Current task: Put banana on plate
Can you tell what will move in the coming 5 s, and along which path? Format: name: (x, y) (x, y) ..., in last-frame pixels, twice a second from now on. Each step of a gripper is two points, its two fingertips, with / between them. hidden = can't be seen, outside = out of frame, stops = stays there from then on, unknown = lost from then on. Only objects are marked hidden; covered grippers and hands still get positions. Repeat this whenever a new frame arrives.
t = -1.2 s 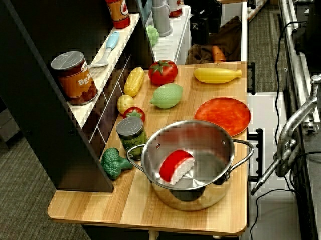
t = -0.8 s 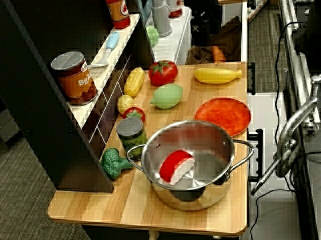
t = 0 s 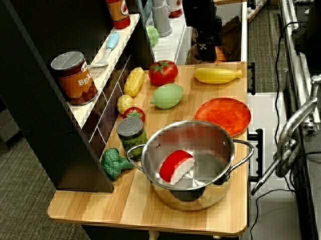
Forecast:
yellow toy banana: (217, 76) (217, 76) (217, 76) (217, 76) (217, 76) (218, 78) (219, 80) (220, 82) (221, 84) (222, 101) (222, 111)
black robot gripper: (209, 60)/(216, 44) (215, 68)/(220, 52) (218, 75)/(222, 59) (217, 80)/(221, 64) (216, 85)/(220, 70) (217, 89)/(222, 72) (217, 92)/(223, 75) (218, 96)/(225, 77) (219, 100)/(227, 80) (221, 105)/(231, 85) (223, 108)/(233, 89)

